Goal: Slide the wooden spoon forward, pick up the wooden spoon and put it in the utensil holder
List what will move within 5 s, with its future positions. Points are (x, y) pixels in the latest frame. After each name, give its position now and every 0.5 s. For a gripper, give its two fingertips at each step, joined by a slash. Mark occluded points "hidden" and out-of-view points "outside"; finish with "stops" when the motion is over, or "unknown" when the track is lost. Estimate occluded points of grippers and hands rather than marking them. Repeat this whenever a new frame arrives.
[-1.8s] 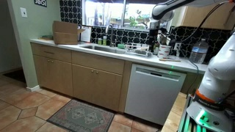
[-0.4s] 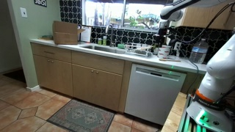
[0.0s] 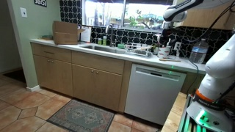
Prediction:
wooden spoon: (169, 60) (169, 60) (169, 60) (169, 60) (169, 60) (169, 60) (169, 60) (166, 60) (161, 59) (159, 59) (157, 60)
gripper: (165, 47)/(161, 48) (169, 47)/(164, 50) (171, 51)/(165, 53) (170, 54)/(163, 54) (167, 57)/(162, 57) (163, 58)/(162, 58) (162, 59)/(162, 59) (159, 60)/(159, 60) (153, 60)/(153, 60) (152, 60)/(151, 60) (151, 60)/(151, 60)

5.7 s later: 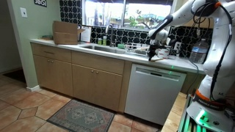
gripper: (150, 60)/(150, 60) (149, 60)/(149, 60) (150, 59)/(150, 59) (154, 53)/(151, 56) (152, 48)/(148, 54) (152, 48)/(148, 54) (152, 51)/(148, 57) (151, 54)/(148, 60) (152, 55)/(148, 61) (151, 56)/(148, 62) (150, 59)/(149, 61)

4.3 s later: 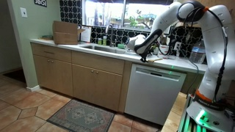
wooden spoon: (155, 60) (155, 59) (155, 58) (156, 51) (160, 44) (165, 38) (165, 37) (163, 37) (164, 37) (165, 36) (170, 35)
gripper: (151, 55)/(148, 62) (150, 58)/(149, 61) (150, 57)/(149, 58) (154, 49)/(154, 50) (158, 41)/(158, 41) (163, 33)/(163, 33) (163, 30)/(163, 31) (163, 30)/(163, 31) (163, 30)/(163, 31) (165, 29)/(165, 29) (170, 27)/(169, 27)

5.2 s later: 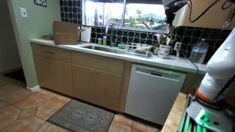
wooden spoon: (171, 34) (169, 35) (168, 35) (168, 37) (168, 39) (169, 40) (168, 42) stops
gripper: (171, 26)/(171, 26) (170, 25)/(170, 26) (169, 25)/(168, 26) (170, 27)/(169, 27) (172, 29)/(172, 29) (172, 30)/(172, 30) (173, 32)/(172, 32) (172, 33)/(172, 33) (173, 33)/(171, 33) (177, 26)/(172, 27) (173, 18)/(167, 20)

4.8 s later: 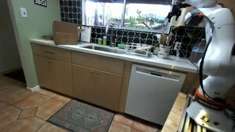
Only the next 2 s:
gripper: (176, 20)/(170, 22) (167, 16)/(162, 18) (162, 19)/(159, 21) (161, 22)/(160, 24) (161, 23)/(161, 24)

